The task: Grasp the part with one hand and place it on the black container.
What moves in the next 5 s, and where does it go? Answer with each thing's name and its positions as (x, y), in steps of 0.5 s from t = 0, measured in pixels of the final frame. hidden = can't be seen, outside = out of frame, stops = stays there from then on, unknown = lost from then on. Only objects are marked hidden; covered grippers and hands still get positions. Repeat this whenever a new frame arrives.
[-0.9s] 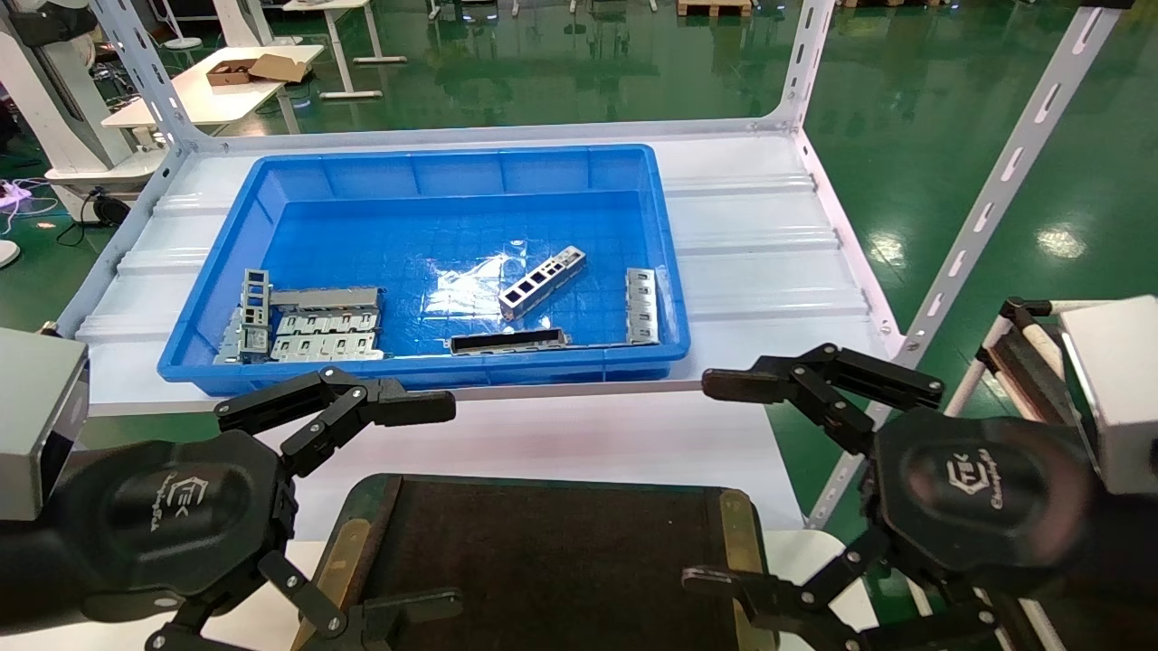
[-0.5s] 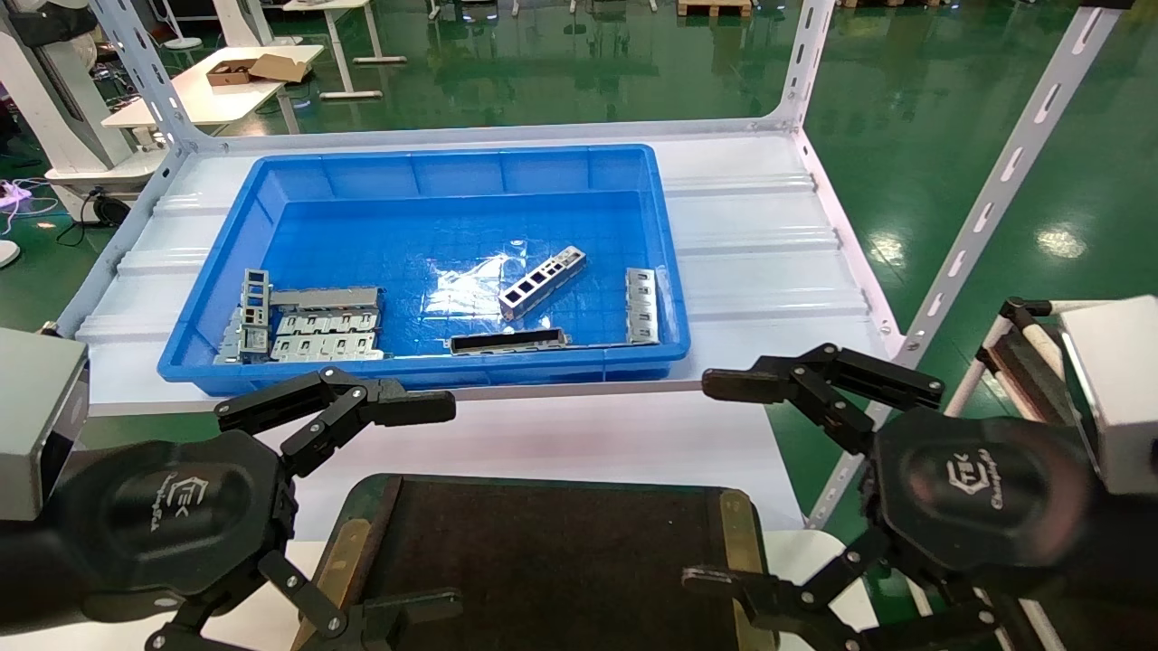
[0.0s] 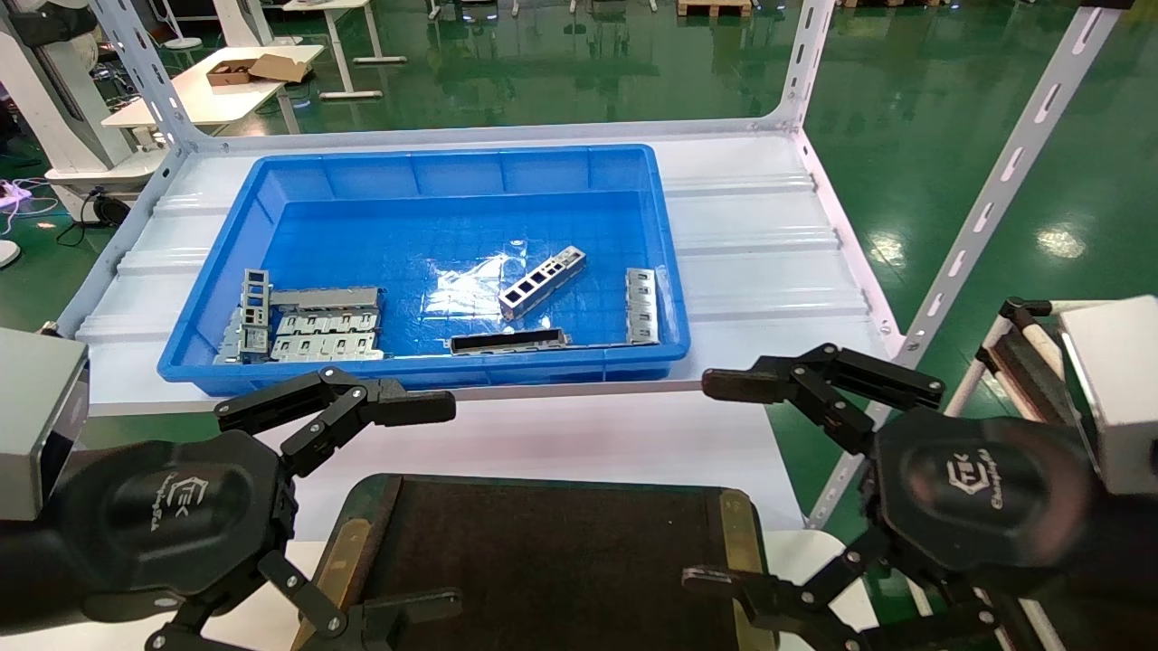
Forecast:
perforated silver metal bracket: (543, 284) (543, 284) (543, 284) (543, 284) (543, 284) (542, 283) (542, 282) (541, 280) (572, 369) (604, 458) (635, 546)
robot's left gripper: (385, 495) (384, 495) (447, 409) (513, 290) (538, 280) (529, 288) (524, 298) (526, 296) (560, 239) (564, 305) (567, 554)
robot's right gripper: (744, 475) (744, 475) (744, 475) (744, 475) (744, 475) (741, 474) (726, 472) (715, 471) stops

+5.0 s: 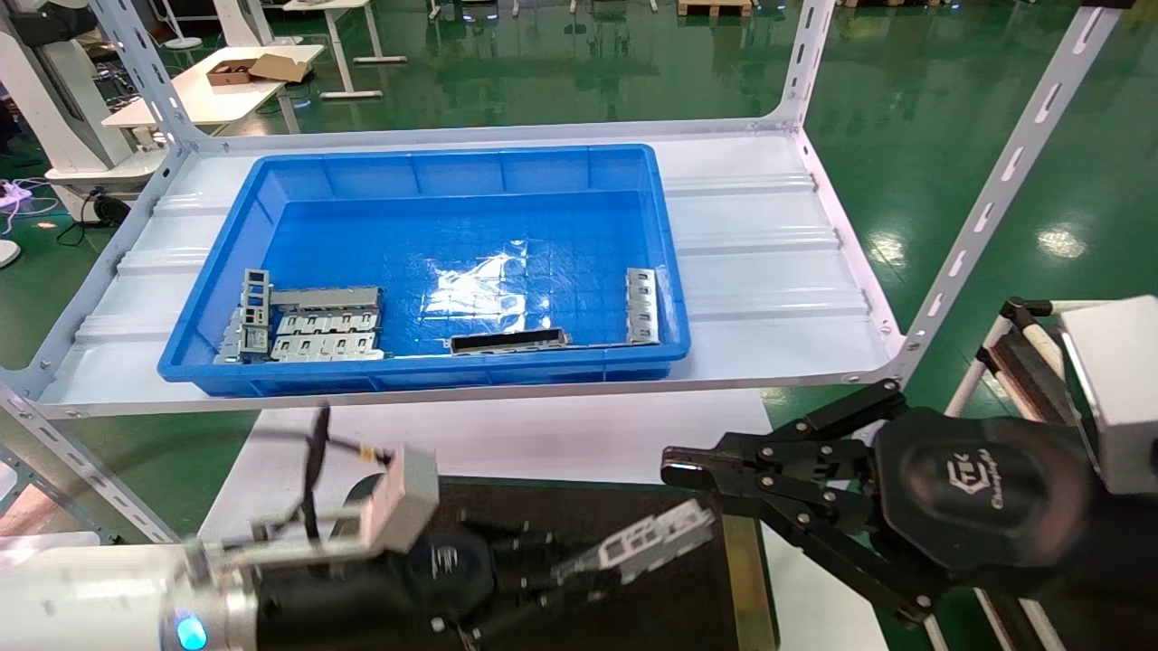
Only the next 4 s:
perforated silver metal bracket: (635, 546) (588, 560) (588, 536) (587, 541) (593, 548) stops
robot's left gripper: (567, 554) (556, 593) (573, 557) (572, 572) (578, 582) (589, 560) (583, 538) (564, 539) (530, 530)
robot's right gripper: (713, 471) (713, 471) (713, 471) (713, 471) (713, 471) (714, 471) (724, 472) (739, 474) (744, 475)

